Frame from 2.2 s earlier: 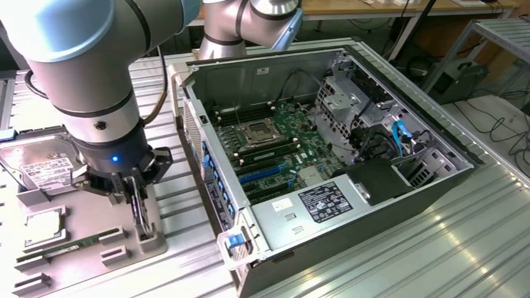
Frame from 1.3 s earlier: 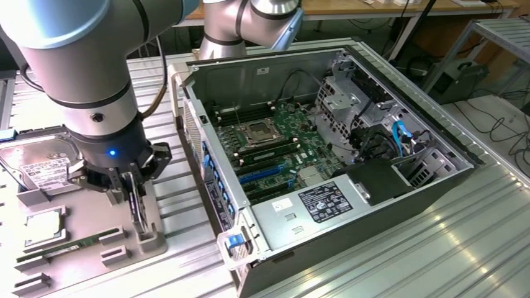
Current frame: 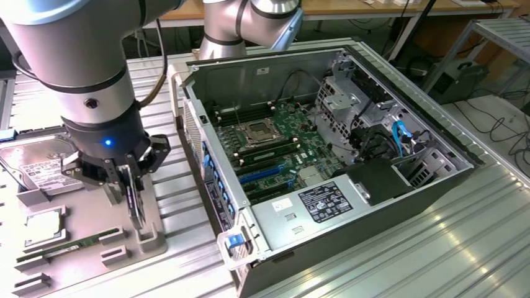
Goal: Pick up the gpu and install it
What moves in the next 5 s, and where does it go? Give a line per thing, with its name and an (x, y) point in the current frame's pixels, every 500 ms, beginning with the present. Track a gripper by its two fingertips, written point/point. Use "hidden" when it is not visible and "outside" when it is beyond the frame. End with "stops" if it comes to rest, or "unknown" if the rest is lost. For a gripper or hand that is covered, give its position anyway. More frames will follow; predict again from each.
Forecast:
graphics card with fan: (134, 195) (133, 194) (132, 191) (130, 188) (129, 186) (128, 184) (127, 181) (126, 178) (124, 175) (123, 172) (122, 169)
gripper: (139, 187)/(127, 190) (138, 185)/(127, 188) (138, 183)/(126, 186) (136, 179)/(124, 183) (136, 177)/(123, 180) (135, 175)/(122, 178) (134, 173)/(121, 176) (133, 170)/(120, 173) (132, 168)/(119, 171) (131, 165)/(118, 168) (130, 161)/(117, 165)

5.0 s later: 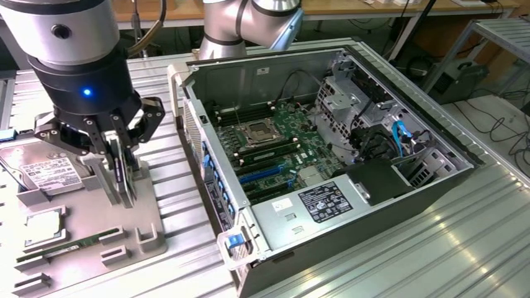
graphics card with fan: (122, 169) (120, 164) (118, 159) (117, 155) (115, 150) (113, 146) (112, 141) (110, 135) (108, 130) (106, 124) (103, 118)
gripper: (130, 161)/(117, 165) (129, 158)/(115, 161) (127, 152)/(113, 156) (126, 149)/(111, 152) (124, 144)/(109, 147) (123, 141)/(108, 144) (121, 136)/(106, 140) (119, 130)/(104, 134) (117, 125)/(102, 128) (116, 120)/(99, 123) (112, 111)/(95, 114)

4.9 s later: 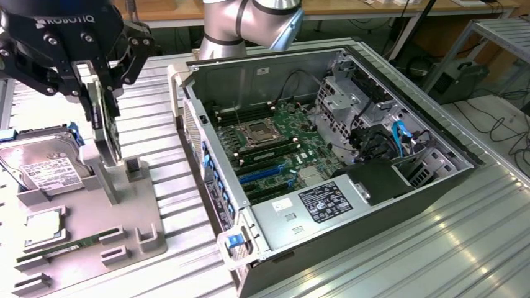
graphics card with fan: (104, 119) (101, 113) (99, 106) (96, 99) (134, 93) (173, 87) (211, 81) (236, 77) (255, 74) (260, 73) (267, 72)
gripper: (113, 113)/(96, 116) (110, 104)/(92, 107) (107, 96)/(89, 99) (106, 92)/(87, 95) (113, 91)/(95, 93) (173, 82)/(157, 84) (217, 75)/(203, 77) (249, 70)/(237, 72) (256, 69)/(244, 71) (262, 69)/(250, 71) (267, 68)/(255, 70)

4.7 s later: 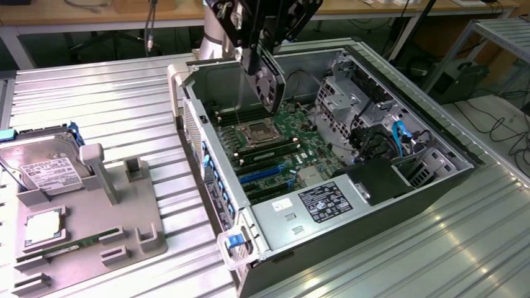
graphics card with fan: (263, 73) (270, 71) (277, 69) (284, 67) (291, 65) (295, 64) (302, 62) (307, 61) (312, 60) (317, 59) (324, 57)
gripper: (264, 68)/(252, 70) (270, 67)/(258, 69) (277, 66)/(266, 68) (284, 65)/(273, 67) (290, 64)/(280, 66) (296, 63)/(285, 65) (302, 62)/(292, 64) (308, 61)/(298, 62) (313, 59)/(303, 61) (319, 58)/(309, 60) (327, 57)/(317, 59)

